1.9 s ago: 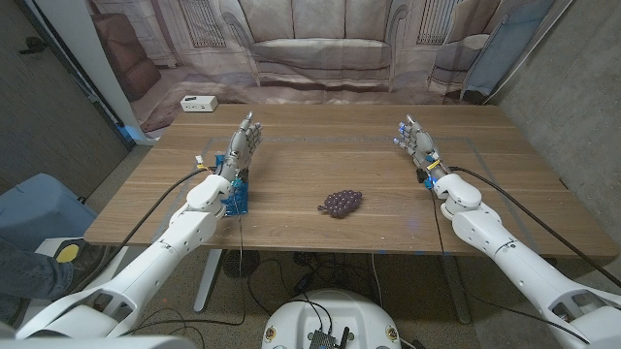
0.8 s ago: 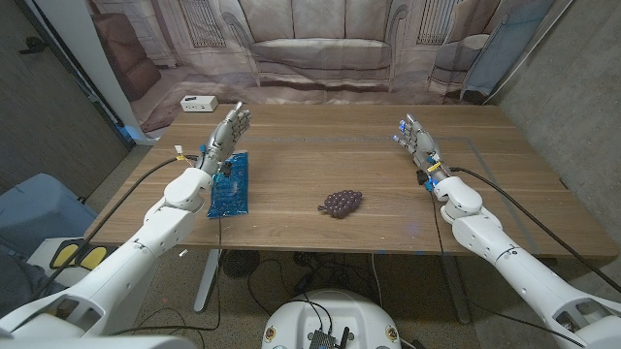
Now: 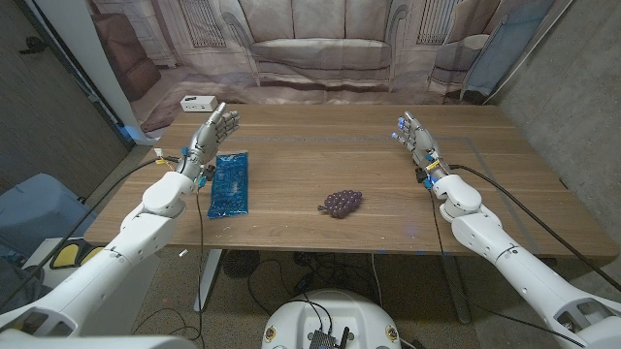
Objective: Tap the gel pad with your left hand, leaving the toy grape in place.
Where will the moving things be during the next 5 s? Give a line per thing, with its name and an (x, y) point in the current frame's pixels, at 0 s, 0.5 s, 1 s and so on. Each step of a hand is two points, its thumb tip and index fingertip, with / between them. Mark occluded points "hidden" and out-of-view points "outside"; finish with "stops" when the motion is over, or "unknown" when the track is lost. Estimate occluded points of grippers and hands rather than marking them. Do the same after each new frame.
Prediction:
left robot hand: (224, 104)/(236, 112) (214, 106)/(226, 113) (210, 111)/(216, 118) (210, 117)/(206, 121) (216, 124)/(205, 123) (221, 131)/(206, 125) (226, 139)/(210, 130) (230, 141)/(212, 134) (232, 145)/(215, 138) (235, 149)/(218, 143) (240, 152)/(221, 147)

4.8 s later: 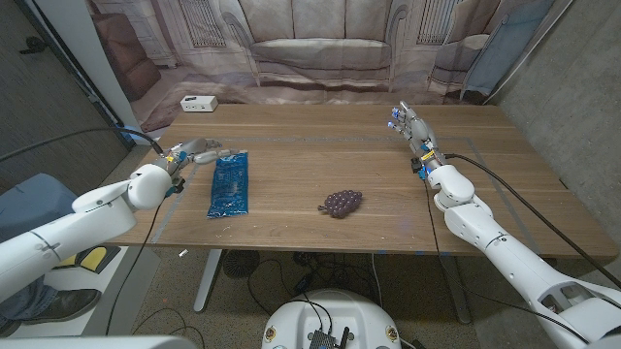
left robot hand: (239, 151)/(220, 145) (242, 152)/(222, 148) (244, 156)/(224, 152) (247, 160)/(228, 155) (248, 163)/(231, 157) (249, 163)/(231, 157) (251, 164)/(232, 157) (252, 166)/(233, 158) stops

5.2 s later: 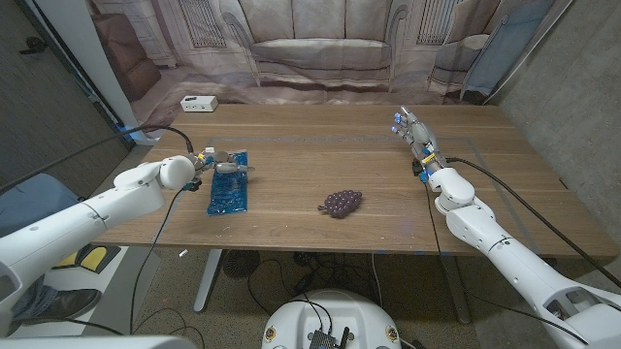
left robot hand: (254, 169)/(235, 159) (256, 169)/(237, 160) (258, 169)/(238, 160) (259, 170)/(239, 161) (258, 171)/(238, 162) (256, 172)/(236, 163) (254, 167)/(235, 160) (252, 161)/(233, 155) (250, 157)/(231, 152) (247, 153)/(231, 148) (245, 148)/(231, 142)

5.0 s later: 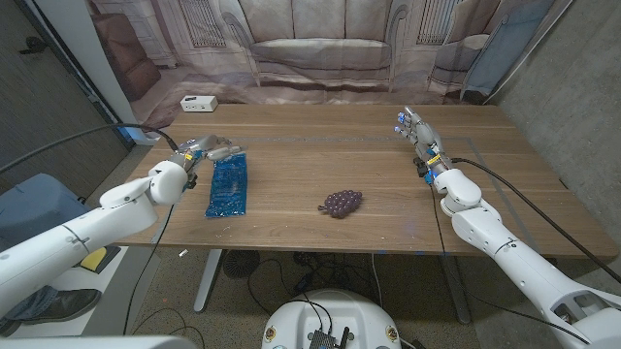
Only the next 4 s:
left robot hand: (245, 148)/(231, 142) (245, 142)/(229, 136) (246, 130)/(232, 127) (247, 122)/(236, 119) (249, 114)/(240, 114) (249, 105)/(246, 109) (250, 97)/(252, 103) (253, 92)/(258, 98) (260, 91)/(267, 98)
right robot hand: (407, 107)/(400, 115) (408, 107)/(401, 114) (408, 107)/(401, 115) (409, 109)/(402, 116) (410, 110)/(403, 116) (410, 110)/(403, 117) (413, 111)/(406, 118) (418, 111)/(410, 118) (421, 111)/(412, 117)

